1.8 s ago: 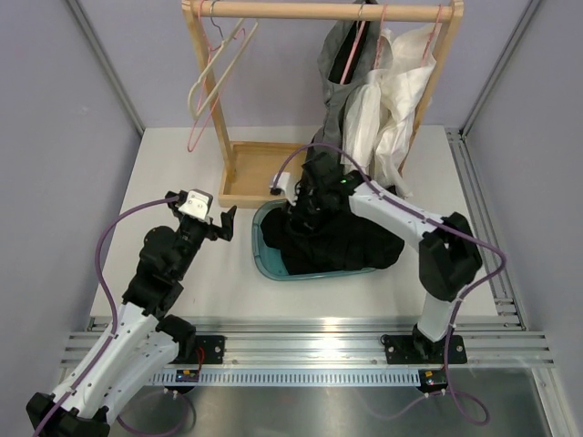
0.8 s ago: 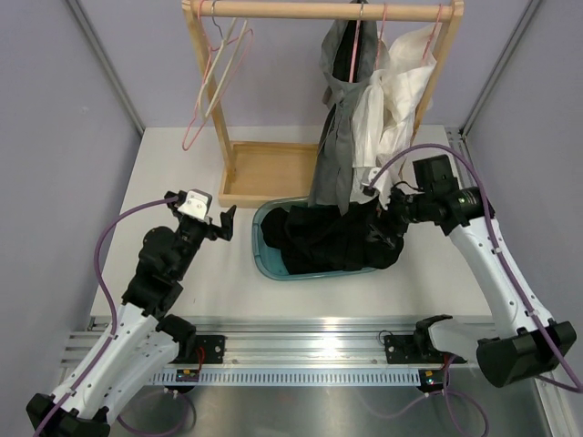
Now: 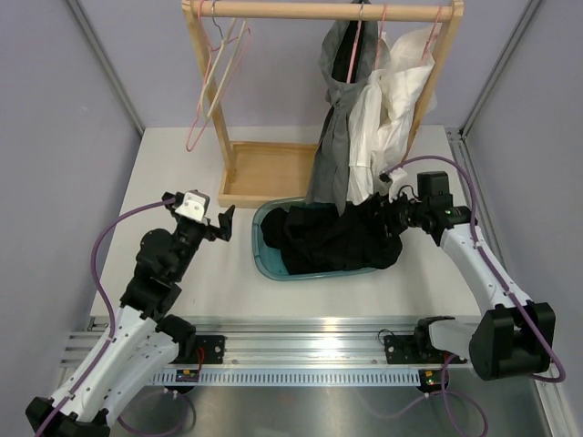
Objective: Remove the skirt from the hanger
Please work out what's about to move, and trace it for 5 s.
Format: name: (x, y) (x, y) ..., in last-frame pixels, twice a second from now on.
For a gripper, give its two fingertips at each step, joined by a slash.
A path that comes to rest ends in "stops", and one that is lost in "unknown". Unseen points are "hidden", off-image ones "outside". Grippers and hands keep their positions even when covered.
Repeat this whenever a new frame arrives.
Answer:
grey pleated skirt: (341, 113) (334, 107) (334, 104) (336, 109) (338, 113) (341, 118) (340, 118) (343, 108) (342, 109) (343, 106) (351, 96)
white ruffled skirt: (367, 123) (356, 130) (356, 126) (359, 126) (363, 126) (366, 126) (366, 126) (364, 124) (364, 123) (368, 123) (373, 121)
robot's left gripper: (198, 191)/(234, 205) (200, 192)/(234, 205) (200, 192)/(235, 206) (201, 193)/(236, 207) (203, 194)/(238, 208) (206, 196)/(239, 211) stops
robot's right gripper: (367, 228)/(373, 224) (333, 254)/(335, 248) (336, 261)/(340, 244) (358, 261)/(354, 229) (354, 182)/(366, 147) (359, 51)/(380, 50) (344, 49)/(359, 52) (337, 58)/(356, 61) (349, 62)/(368, 64) (349, 66)/(364, 68) (356, 67)/(358, 68)

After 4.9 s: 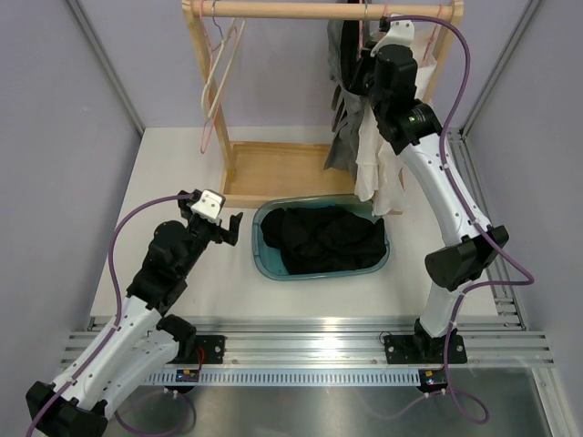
grey pleated skirt: (352, 95) (346, 100) (341, 106) (326, 132) (306, 177) (307, 199) (305, 208) (300, 208) (297, 210) (301, 220) (300, 228)
pink hanger with metal hook: (361, 38) (353, 44) (346, 50) (326, 90) (296, 161) (288, 188) (282, 205) (278, 215) (276, 210) (285, 197) (289, 204)
robot's left gripper: (209, 196)/(242, 212) (210, 196)/(243, 213) (210, 196)/(243, 213) (212, 197)/(244, 213) (231, 182)/(261, 195) (237, 193)/(257, 191) (233, 201)/(234, 201) (226, 205)/(226, 205) (215, 212)/(216, 212) (215, 216)/(235, 219) (220, 213)/(245, 237)
robot's right gripper: (356, 67)/(358, 68) (354, 65)/(356, 65) (353, 69)/(354, 69) (342, 115)/(344, 114) (327, 179)/(328, 178) (318, 206)/(319, 205) (321, 212)/(322, 210) (326, 224)/(326, 222) (330, 217)/(330, 215) (327, 216)/(327, 214) (313, 203)/(313, 202)

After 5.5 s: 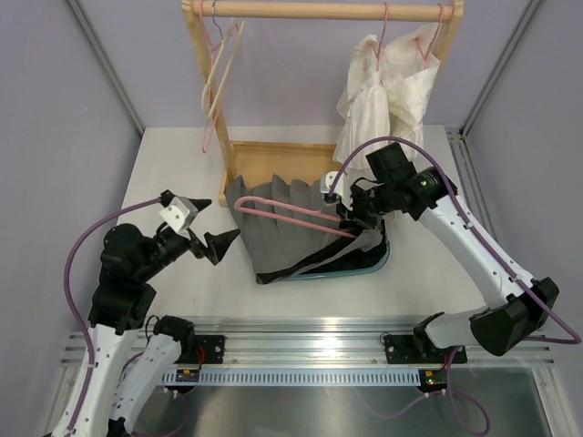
pink hanger with metal hook: (297, 215) (295, 223) (292, 232) (280, 225) (270, 215) (283, 217) (297, 224) (297, 222) (294, 210) (291, 197) (307, 172)
robot's left gripper: (212, 201)/(240, 228) (247, 209)/(260, 237) (258, 232)/(258, 233) (239, 232)/(239, 233) (221, 234)/(222, 235) (244, 228)/(245, 229) (249, 234)/(250, 236) (249, 233)/(249, 234) (247, 223)/(247, 224) (221, 182)/(246, 211) (179, 195)/(216, 212)
robot's right gripper: (340, 226)/(340, 224) (333, 237)/(333, 235) (331, 233)/(331, 232) (342, 229)/(344, 206) (346, 231)/(348, 204) (353, 232)/(351, 190) (347, 228)/(342, 194) (353, 217)/(350, 200) (352, 205)/(352, 203) (354, 199)/(354, 198) (361, 178)/(361, 176)

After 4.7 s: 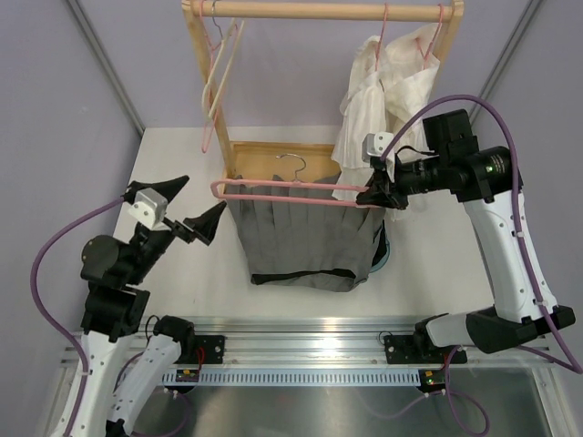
grey pleated skirt: (304, 232) (304, 232) (304, 232) (304, 232) (304, 232) (304, 232) (304, 232) (304, 232) (304, 231) (307, 221) (311, 210)
pink hanger with metal hook: (295, 191) (319, 154) (309, 99) (294, 54) (270, 48) (256, 56) (259, 66) stops
robot's left gripper: (189, 177)/(225, 200) (189, 208)/(223, 224) (198, 217)/(230, 232) (201, 218)/(232, 234) (202, 218)/(233, 234) (205, 219)/(235, 236) (226, 224)/(251, 238) (215, 225)/(243, 237) (212, 225)/(240, 237) stops
robot's right gripper: (357, 200)/(357, 199) (359, 160)/(360, 159) (345, 111)/(345, 110) (326, 70)/(327, 69) (298, 77)/(299, 76) (272, 106)/(287, 96) (321, 192)/(329, 150) (311, 238)/(320, 208) (308, 238)/(314, 221) (311, 202)/(311, 202) (327, 149)/(327, 149)

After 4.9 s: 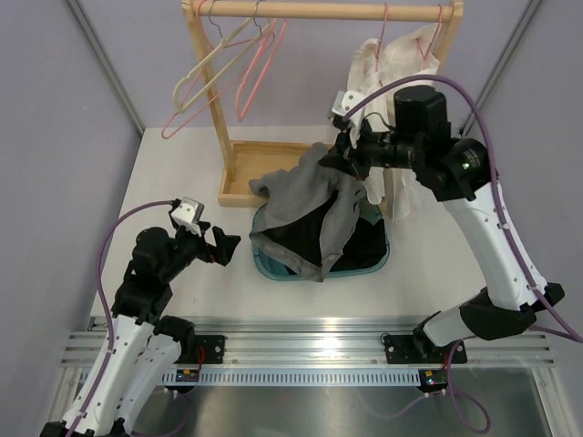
grey pleated skirt: (310, 212) (319, 194) (323, 187) (331, 227) (321, 222) (314, 233) (314, 239) (313, 240) (312, 235) stops
robot's right gripper: (322, 160)/(322, 160) (332, 121)/(332, 121) (344, 107)/(344, 107) (344, 156)/(344, 156) (329, 152)/(329, 152) (309, 212)/(309, 212) (307, 241)/(309, 236) (317, 230)/(314, 212) (334, 261)/(334, 259) (331, 255)/(331, 251) (337, 208)/(338, 185)

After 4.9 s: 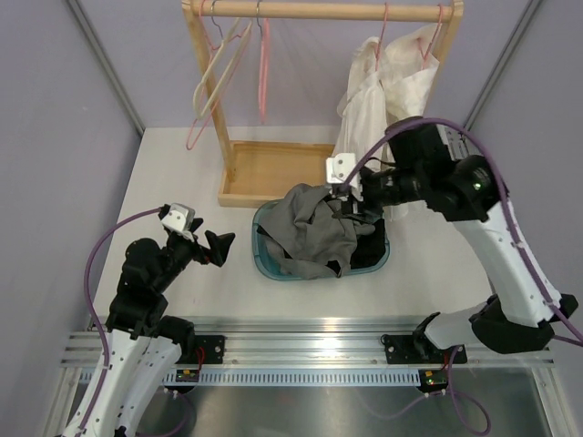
white ruffled skirt: (362, 122) (360, 125) (360, 125) (362, 124) (364, 132) (368, 154) (370, 178) (365, 213) (354, 247) (325, 246) (305, 239)
thin pink wire hanger: (379, 53) (379, 53) (379, 52) (382, 50) (379, 60) (367, 91) (356, 124) (349, 174) (345, 215) (300, 205) (260, 195)
robot's left gripper: (204, 220)/(234, 233) (204, 220)/(234, 233) (205, 220)/(235, 233) (205, 220)/(235, 233) (205, 220)/(235, 233) (205, 220)/(235, 233) (208, 221)/(237, 235) (207, 219)/(235, 232) (203, 217)/(230, 236) (200, 215)/(221, 231) (197, 212)/(218, 212)
robot's right gripper: (333, 215)/(332, 196) (349, 104)/(381, 84) (369, 54)/(388, 58) (370, 53)/(383, 55) (374, 54)/(374, 54) (383, 42)/(383, 42) (354, 115)/(354, 115) (362, 148)/(362, 148) (350, 205)/(350, 205) (305, 201)/(305, 201) (257, 189)/(257, 189)

